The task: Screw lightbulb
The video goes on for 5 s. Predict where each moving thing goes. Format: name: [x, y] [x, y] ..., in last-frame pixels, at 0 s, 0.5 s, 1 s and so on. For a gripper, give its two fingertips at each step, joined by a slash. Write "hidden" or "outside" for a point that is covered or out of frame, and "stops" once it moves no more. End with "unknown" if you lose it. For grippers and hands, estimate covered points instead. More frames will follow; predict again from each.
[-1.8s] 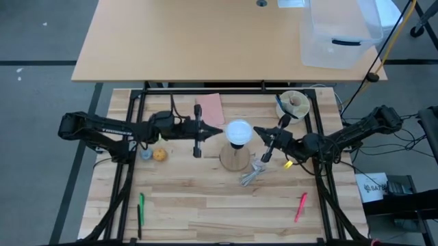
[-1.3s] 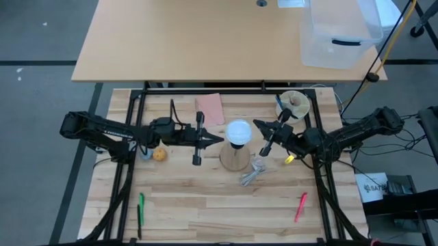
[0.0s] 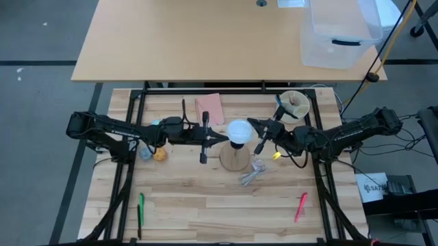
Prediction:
robot's left gripper: [230, 137]/[230, 137] [230, 134]/[230, 134] [229, 130]/[229, 130] [229, 127]/[229, 127] [228, 128]/[228, 128] [224, 131]/[224, 131] [223, 139]/[223, 139] [226, 141]/[226, 141] [227, 137]/[227, 137] [227, 135]/[227, 135] [227, 134]/[227, 134]
robot's right gripper: [247, 121]/[247, 121] [247, 124]/[247, 124] [247, 130]/[247, 130] [248, 132]/[248, 132] [252, 128]/[252, 128] [253, 123]/[253, 123] [251, 123]/[251, 123] [251, 123]/[251, 123] [251, 123]/[251, 123] [252, 125]/[252, 125] [252, 128]/[252, 128]

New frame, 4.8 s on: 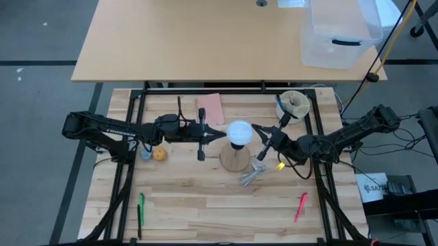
robot's left gripper: [227, 134]/[227, 134] [227, 130]/[227, 130] [226, 124]/[226, 124] [222, 130]/[222, 130] [226, 141]/[226, 141] [228, 141]/[228, 141] [228, 139]/[228, 139] [228, 135]/[228, 135] [227, 126]/[227, 126] [226, 125]/[226, 125] [222, 135]/[222, 135]
robot's right gripper: [252, 126]/[252, 126] [252, 132]/[252, 132] [253, 140]/[253, 140] [256, 131]/[256, 131] [253, 122]/[253, 122] [251, 123]/[251, 123] [250, 124]/[250, 124] [251, 129]/[251, 129] [250, 139]/[250, 139] [252, 140]/[252, 140] [254, 127]/[254, 127]

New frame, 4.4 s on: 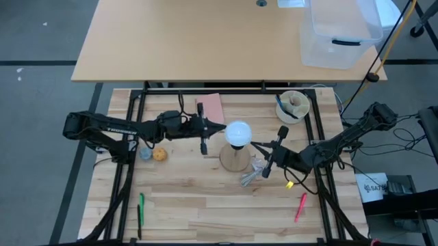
robot's left gripper: [227, 125]/[227, 125] [222, 132]/[222, 132] [226, 143]/[226, 143] [227, 137]/[227, 137] [227, 135]/[227, 135] [227, 126]/[227, 126] [225, 124]/[225, 124] [224, 140]/[224, 140] [227, 142]/[227, 142] [227, 137]/[227, 137] [227, 128]/[227, 128]
robot's right gripper: [251, 141]/[251, 141] [254, 130]/[254, 130] [251, 122]/[251, 122] [250, 124]/[250, 124] [251, 128]/[251, 128] [251, 138]/[251, 138] [252, 143]/[252, 143] [252, 127]/[252, 127] [251, 124]/[251, 124] [250, 127]/[250, 127] [250, 136]/[250, 136]

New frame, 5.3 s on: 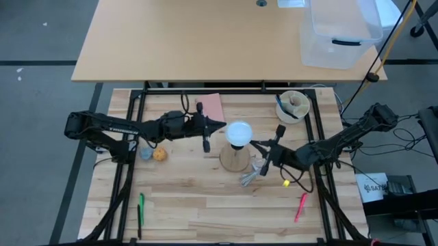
robot's left gripper: [227, 124]/[227, 124] [225, 123]/[225, 123] [223, 133]/[223, 133] [227, 142]/[227, 142] [228, 136]/[228, 136] [228, 131]/[228, 131] [227, 122]/[227, 122] [224, 128]/[224, 128] [225, 140]/[225, 140] [229, 140]/[229, 140] [229, 135]/[229, 135]
robot's right gripper: [249, 140]/[249, 140] [252, 133]/[252, 133] [251, 122]/[251, 122] [248, 121]/[248, 121] [248, 122]/[248, 122] [250, 128]/[250, 128] [249, 140]/[249, 140] [251, 134]/[251, 134] [250, 124]/[250, 124] stops

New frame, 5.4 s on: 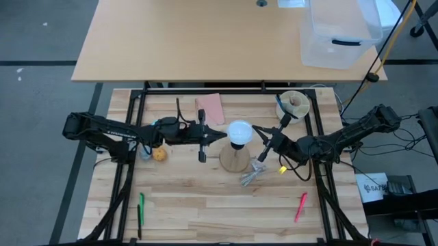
bundled silver power cord: [253, 172] [253, 172] [253, 172] [253, 172] [253, 172] [254, 173] [254, 173] [249, 178] [246, 181] stops
robot's left gripper: [228, 131]/[228, 131] [228, 125]/[228, 125] [224, 122]/[224, 122] [224, 141]/[224, 141] [228, 141]/[228, 141] [228, 138]/[228, 138] [228, 133]/[228, 133] [227, 121]/[227, 121] [224, 126]/[224, 126] [224, 135]/[224, 135] [226, 133]/[226, 133]
robot's right gripper: [251, 129]/[251, 129] [249, 139]/[249, 139] [249, 139]/[249, 139] [250, 123]/[250, 123] [248, 123]/[248, 123] [248, 129]/[248, 129] [250, 131]/[250, 131] [247, 142]/[247, 142] [251, 131]/[251, 131] [252, 117]/[252, 117] [250, 119]/[250, 119]

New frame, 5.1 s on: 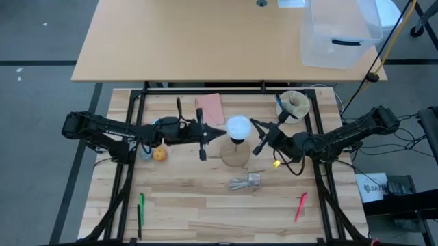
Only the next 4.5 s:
bundled silver power cord: [246, 181] [246, 181] [227, 181] [218, 182] stops
robot's left gripper: [226, 131]/[226, 131] [226, 124]/[226, 124] [225, 118]/[225, 118] [222, 121]/[222, 121] [212, 129]/[212, 129] [194, 129]/[194, 129] [198, 135]/[198, 135] [216, 140]/[216, 140] [227, 138]/[227, 138] [229, 136]/[229, 136]
robot's right gripper: [251, 120]/[251, 120] [250, 123]/[250, 123] [248, 132]/[248, 132] [251, 129]/[251, 129] [252, 136]/[252, 136] [265, 136]/[265, 136] [272, 139]/[272, 139] [269, 143]/[269, 143] [261, 132]/[261, 132] [250, 122]/[250, 122]

